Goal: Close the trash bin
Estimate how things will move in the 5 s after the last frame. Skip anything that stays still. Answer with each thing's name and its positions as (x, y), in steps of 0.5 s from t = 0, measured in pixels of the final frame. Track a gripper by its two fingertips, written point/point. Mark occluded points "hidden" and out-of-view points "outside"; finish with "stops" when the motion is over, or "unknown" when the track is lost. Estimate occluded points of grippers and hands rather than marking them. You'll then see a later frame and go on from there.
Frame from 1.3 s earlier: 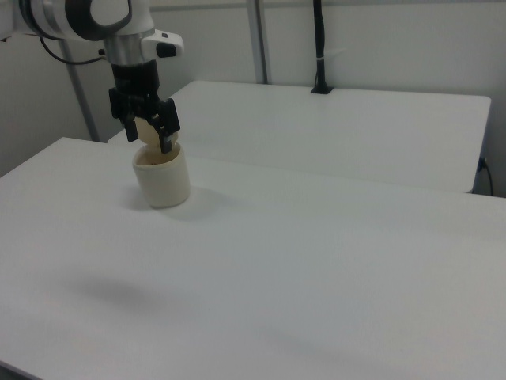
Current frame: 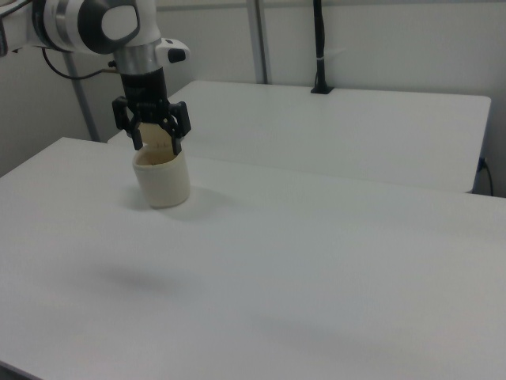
cream trash bin lid: (156, 130) (156, 130) (156, 130) (155, 132) (155, 133) (155, 137) (156, 146) (157, 154) stops
gripper: (178, 152)/(142, 148) (153, 145)/(150, 145) (151, 112)/(150, 112) (154, 97)/(153, 97) (152, 109)/(152, 109) (155, 131)/(155, 131) (156, 155)/(156, 155) (156, 156)/(156, 156) (156, 153)/(156, 153) (154, 137)/(147, 137) (168, 142)/(133, 140)

